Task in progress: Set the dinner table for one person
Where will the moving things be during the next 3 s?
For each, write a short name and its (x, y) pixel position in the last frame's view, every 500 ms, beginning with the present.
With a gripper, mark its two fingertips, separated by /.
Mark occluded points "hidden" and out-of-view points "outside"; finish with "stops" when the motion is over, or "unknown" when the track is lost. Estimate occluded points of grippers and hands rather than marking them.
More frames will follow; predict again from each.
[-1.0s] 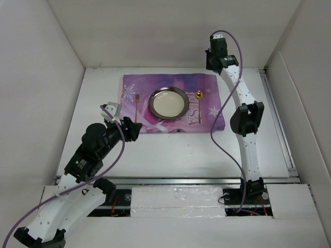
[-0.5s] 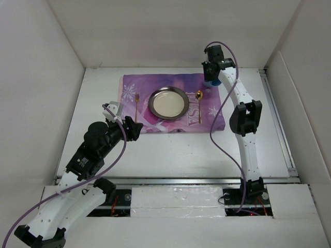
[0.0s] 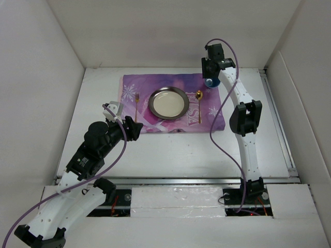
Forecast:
robot's left gripper: (132, 121)/(142, 124) (132, 121)/(143, 124) (132, 121)/(142, 123) (132, 121)/(142, 123) (132, 121)/(142, 123) (124, 119)/(136, 120) (95, 117)/(109, 116)
robot's right gripper: (205, 76)/(210, 76) (204, 68)/(212, 67) (210, 72)/(218, 72) (210, 70)/(214, 70) (211, 66)/(216, 66) (216, 58)/(233, 61) (249, 87)/(265, 91)

